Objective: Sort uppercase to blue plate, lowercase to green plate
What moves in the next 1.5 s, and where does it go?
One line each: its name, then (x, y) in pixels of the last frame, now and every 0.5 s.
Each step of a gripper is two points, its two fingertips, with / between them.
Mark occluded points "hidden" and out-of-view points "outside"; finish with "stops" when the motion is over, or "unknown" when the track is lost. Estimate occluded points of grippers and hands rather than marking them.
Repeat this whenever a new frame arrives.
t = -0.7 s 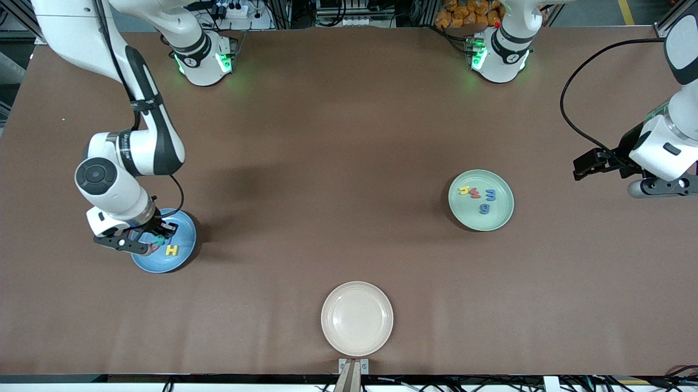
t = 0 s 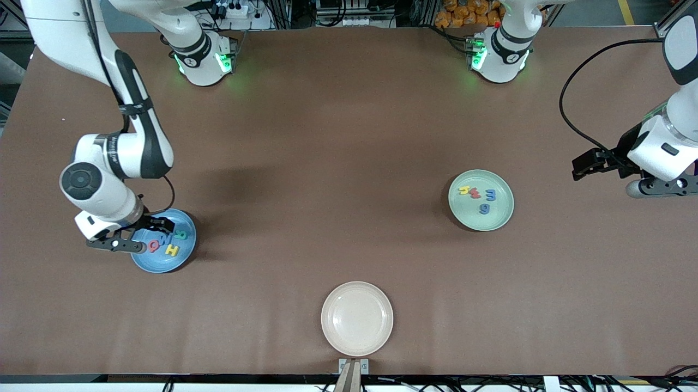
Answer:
robot's right gripper: (135, 228)/(166, 232) (118, 212)/(152, 210) (111, 193)/(146, 187) (53, 183)/(97, 175)

